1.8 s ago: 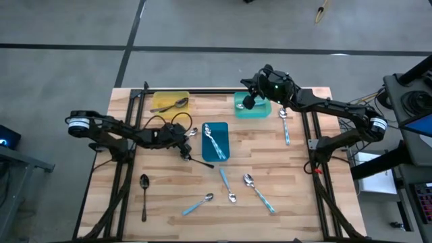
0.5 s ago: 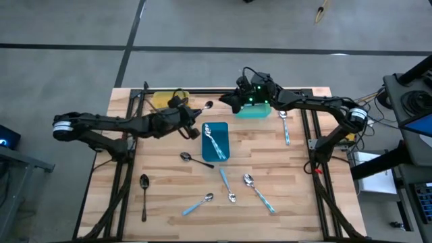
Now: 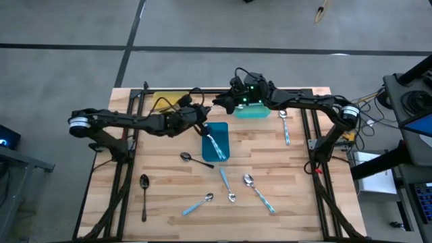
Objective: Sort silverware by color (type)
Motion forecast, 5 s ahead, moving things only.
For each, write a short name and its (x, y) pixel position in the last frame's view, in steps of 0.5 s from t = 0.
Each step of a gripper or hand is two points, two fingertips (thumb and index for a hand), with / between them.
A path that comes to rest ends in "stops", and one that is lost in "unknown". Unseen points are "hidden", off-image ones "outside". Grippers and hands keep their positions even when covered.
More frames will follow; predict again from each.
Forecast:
small spoon with blue handle: (206, 110) (206, 105) (206, 105) (211, 104) (223, 101) (227, 100) (227, 99) (224, 94) (219, 87) (219, 84) (220, 83)
robot's left gripper: (210, 107)/(210, 108) (209, 101)/(209, 102) (210, 102)/(210, 102) (213, 104)/(214, 106) (216, 105)/(219, 111) (225, 104)/(228, 111) (229, 106)/(230, 107) (227, 97)/(227, 97) (221, 85)/(221, 85) stops
robot's right gripper: (213, 101)/(215, 97) (212, 99)/(214, 96) (214, 95)/(214, 95) (217, 96)/(217, 96) (225, 96)/(225, 96) (226, 97)/(226, 97) (227, 97)/(227, 97) (223, 92)/(224, 86) (226, 83)/(229, 76) (218, 84)/(220, 79) (215, 83)/(217, 80)

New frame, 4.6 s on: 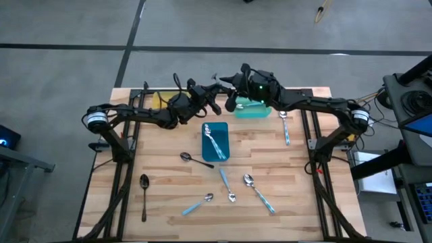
small spoon with blue handle: (219, 84) (220, 82) (222, 81) (225, 81) (237, 85) (247, 89) (249, 93) (251, 96) (252, 100) stops
hand on the right: outside outside outside outside outside (294, 239)/(296, 228) (291, 235)/(293, 223) (289, 232)/(290, 218) (287, 231)/(287, 218) (286, 232)/(286, 219) (288, 234)/(290, 222)
robot's left gripper: (221, 84)/(221, 84) (221, 84)/(221, 84) (220, 83)/(222, 86) (217, 85)/(222, 91) (195, 83)/(200, 89) (177, 81)/(183, 87) (173, 79)/(180, 85) stops
robot's right gripper: (217, 84)/(220, 79) (216, 83)/(216, 81) (216, 82)/(216, 81) (223, 77)/(223, 76) (237, 78)/(237, 77) (250, 95)/(250, 94) (251, 99)/(250, 98) stops

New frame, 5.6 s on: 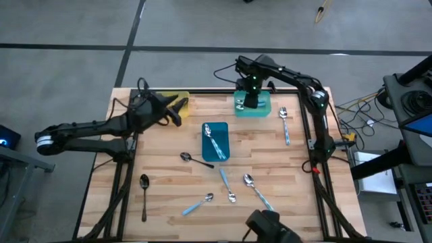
large black spoon: (144, 196) (144, 196) (144, 196) (144, 196) (144, 196) (144, 196) (144, 196) (144, 196) (146, 195) (155, 192) (174, 170)
robot's left gripper: (179, 96)/(184, 101) (179, 123)/(183, 126) (168, 149)/(174, 152) (156, 181)/(163, 184) (143, 193)/(150, 196) (142, 191)/(149, 194) (139, 193)/(146, 195) (142, 193)/(147, 195) (145, 194)/(145, 194) (157, 193)/(157, 193) (178, 169)/(178, 169)
robot's right gripper: (249, 102)/(249, 101) (243, 100)/(243, 98) (239, 102)/(239, 100) (241, 109)/(241, 107) stops

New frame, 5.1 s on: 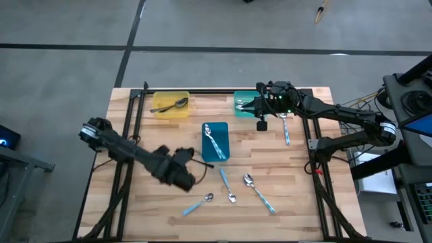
large black spoon: (178, 164) (172, 138) (166, 111) (164, 98) (163, 92) (163, 90) (163, 91) (164, 93) (165, 97) (166, 101) (166, 103)
robot's left gripper: (180, 163)/(180, 163) (175, 130)/(175, 130) (171, 104)/(171, 104) (168, 96)/(168, 96) (165, 91)/(165, 91) (164, 90)/(164, 90) (167, 91)/(167, 91) (166, 98)/(166, 98) (165, 99)/(165, 99) (166, 102)/(166, 102) (169, 104)/(169, 104)

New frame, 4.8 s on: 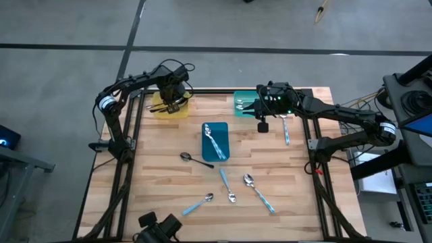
robot's left gripper: (168, 103)/(168, 103) (169, 104)/(169, 104) (170, 103)/(170, 103) (171, 102)/(171, 102) (172, 103)/(172, 103) (171, 106)/(171, 106) (172, 105)/(172, 106) (172, 102)/(172, 103) (188, 99)/(188, 99) (199, 107)/(199, 108) (200, 107)/(200, 108)
robot's right gripper: (243, 112)/(242, 110) (243, 112)/(242, 110) (243, 112)/(242, 110) (243, 112)/(242, 110) (243, 112)/(242, 110) (243, 112)/(243, 110) (243, 112)/(242, 110) (243, 112)/(243, 111) (244, 119)/(244, 118) (243, 119)/(243, 118) (241, 126)/(242, 125)

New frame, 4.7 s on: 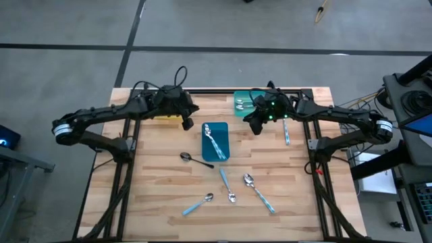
large spoon with blue patterned handle: (259, 192) (259, 192) (259, 192) (259, 192) (259, 192) (259, 192) (259, 192) (259, 192) (259, 192) (256, 180) (239, 152)
robot's left gripper: (199, 108)/(199, 108) (200, 107)/(201, 108) (201, 107)/(201, 108) (203, 114)/(204, 114) (206, 123)/(207, 124) (209, 136)/(209, 137) (205, 140)/(205, 141) (195, 135)/(195, 136) (194, 129)/(194, 130) (185, 127)/(185, 127) (184, 125)/(184, 125)
robot's right gripper: (243, 119)/(243, 119) (242, 131)/(242, 130) (244, 150)/(245, 149) (246, 167)/(247, 167) (256, 181)/(257, 180) (258, 188)/(259, 187) (262, 191)/(263, 190) (255, 194)/(259, 188) (257, 194)/(260, 190) (256, 184)/(256, 184) (234, 152)/(235, 152)

